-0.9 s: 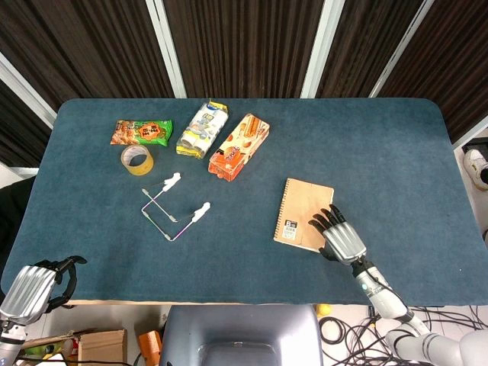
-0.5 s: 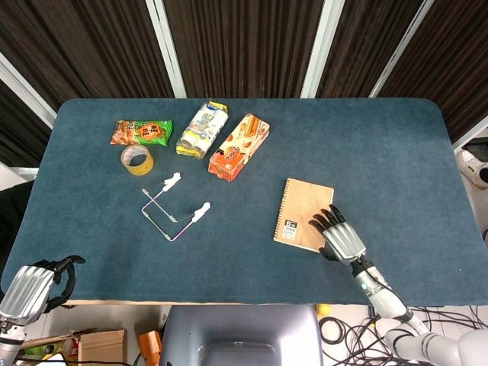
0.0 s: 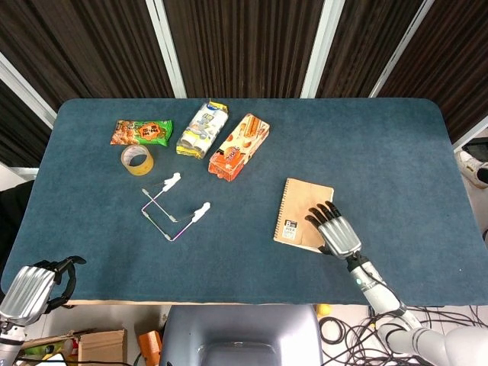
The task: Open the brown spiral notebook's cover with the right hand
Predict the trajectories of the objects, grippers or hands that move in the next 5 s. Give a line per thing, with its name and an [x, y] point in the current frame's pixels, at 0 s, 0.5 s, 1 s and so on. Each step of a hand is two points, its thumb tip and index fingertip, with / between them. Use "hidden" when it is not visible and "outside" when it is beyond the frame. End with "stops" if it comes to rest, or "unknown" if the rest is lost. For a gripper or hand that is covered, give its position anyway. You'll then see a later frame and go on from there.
brown spiral notebook: [303, 215] [303, 215] [302, 214] [302, 214] [299, 210] [294, 204] [290, 201] [282, 199] [278, 198] stops
left hand: [72, 265]/[86, 262] [71, 266]/[86, 262] [69, 265]/[84, 261] [67, 264]/[82, 261] [69, 265]/[83, 262] [70, 266]/[85, 263] [70, 266]/[85, 263] [72, 267]/[87, 264] [72, 267]/[87, 264] [68, 264]/[82, 259] [71, 269]/[80, 248]
right hand: [318, 248]/[305, 217] [313, 236]/[302, 208] [300, 224]/[292, 206] [299, 227]/[294, 213] [292, 222]/[287, 207] [268, 209]/[261, 191] [258, 202]/[248, 177] [256, 198]/[240, 165] [261, 199]/[243, 163] [319, 229]/[313, 186] [375, 256]/[381, 210]

